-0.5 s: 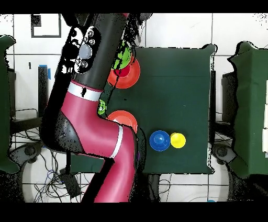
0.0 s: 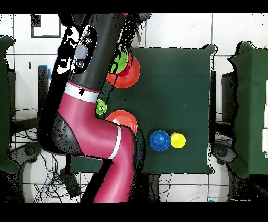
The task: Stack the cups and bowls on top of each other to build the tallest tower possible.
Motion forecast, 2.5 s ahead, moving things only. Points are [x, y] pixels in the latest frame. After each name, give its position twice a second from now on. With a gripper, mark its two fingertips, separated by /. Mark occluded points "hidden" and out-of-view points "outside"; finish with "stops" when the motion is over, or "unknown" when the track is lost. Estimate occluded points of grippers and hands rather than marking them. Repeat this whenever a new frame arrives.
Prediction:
green bowl: [111, 57] [103, 60] [65, 89] [26, 130] [0, 176] hidden
gripper: [102, 55]/[102, 55] [92, 58]/[92, 58] [61, 80]/[61, 80] [15, 129]/[15, 129] outside outside

